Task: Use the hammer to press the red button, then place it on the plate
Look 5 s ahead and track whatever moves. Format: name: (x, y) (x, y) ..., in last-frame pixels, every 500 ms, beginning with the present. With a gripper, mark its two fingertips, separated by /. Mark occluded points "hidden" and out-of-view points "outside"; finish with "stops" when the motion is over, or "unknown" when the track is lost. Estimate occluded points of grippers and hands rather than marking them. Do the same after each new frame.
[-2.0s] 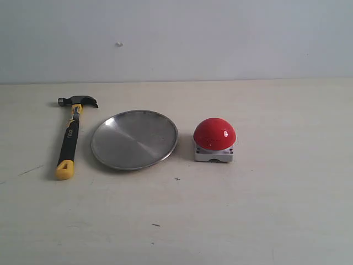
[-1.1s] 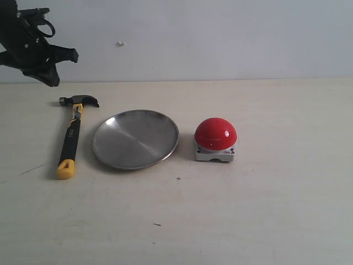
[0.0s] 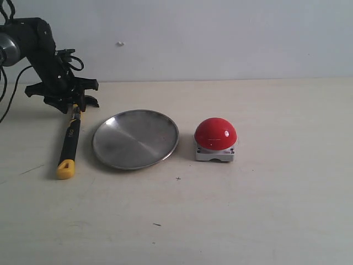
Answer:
black and yellow claw hammer: (71, 135) (71, 135) (71, 135) (69, 129) (65, 93) (70, 83) (68, 64) (63, 57) (55, 78) (28, 81) (8, 72)
robot's left gripper: (67, 112)/(86, 109) (71, 115)/(89, 112) (70, 121)/(89, 118) (72, 121)/(85, 119) (68, 93)/(81, 92) (78, 87)/(90, 85) (80, 65)/(93, 65) (77, 54)/(91, 54) (71, 68)/(86, 67) (37, 52)/(53, 47) (10, 43)/(24, 36)

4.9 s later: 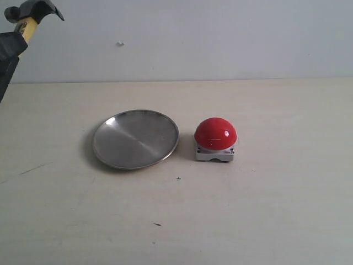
black and yellow claw hammer: (7, 71) (12, 75) (17, 78) (19, 79) (21, 80) (21, 80) (21, 80) (23, 81) (27, 82) (32, 83) (34, 83)
robot's left gripper: (7, 45)/(22, 38) (23, 26)/(38, 20) (34, 14)/(48, 8) (35, 5)/outside (38, 5)/(52, 2) (39, 6)/(53, 2) (40, 8)/(54, 5) (44, 10)/(59, 7) (51, 11)/(64, 7) (58, 12)/(72, 10) (59, 12)/(73, 10)
robot's right gripper: outside outside outside (60, 127)/(102, 130) (10, 116)/(60, 118) outside/(44, 98) outside/(35, 103) outside/(37, 107) outside/(41, 107) outside/(40, 102) (0, 92)/(26, 97)

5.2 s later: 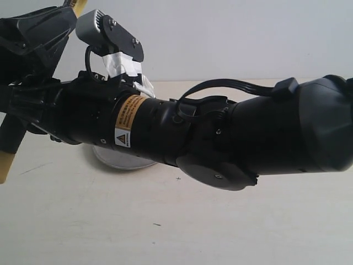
black and yellow claw hammer: (35, 83) (43, 85) (68, 91) (118, 85) (266, 82) (295, 143) (284, 165) (268, 163) (257, 143) (243, 140) (228, 137)
robot's left gripper: (61, 13)/(75, 13) (59, 15)/(75, 14) outside outside/(11, 26) outside outside outside outside outside stops
robot's right gripper: (1, 93)/(25, 98) (4, 96)/(27, 101) (27, 111)/(51, 114) (101, 104)/(122, 102) (257, 82)/(278, 78) (278, 162)/(297, 157) (276, 184)/(294, 179) (256, 183)/(273, 178) (254, 165)/(271, 162) (232, 132)/(249, 128) (227, 176)/(243, 173)

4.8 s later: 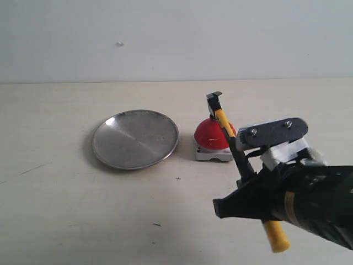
black and yellow claw hammer: (244, 169) (208, 99) (128, 72) (84, 71) (113, 95) (156, 110) (159, 116) (150, 120) (146, 128) (145, 133) (146, 136)
robot's right gripper: (237, 181)/(253, 177) (197, 117)/(214, 116) (144, 25)/(164, 28) (78, 110)/(96, 100) (115, 97)/(131, 90) (160, 125)/(175, 124) (142, 132)/(155, 135) (140, 132)/(151, 138) (135, 136)/(145, 142) (134, 140)/(144, 146) (135, 144)/(145, 149)

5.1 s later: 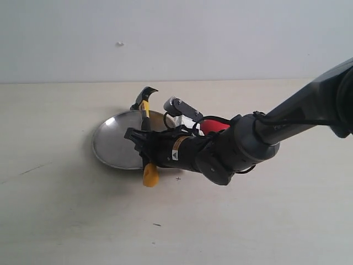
robot's right gripper: (136, 146)/(146, 151) (136, 145)/(152, 151) (139, 124)/(155, 129) (163, 88)/(163, 88) (305, 115)/(305, 115) (327, 122)/(328, 122) outside outside outside outside outside

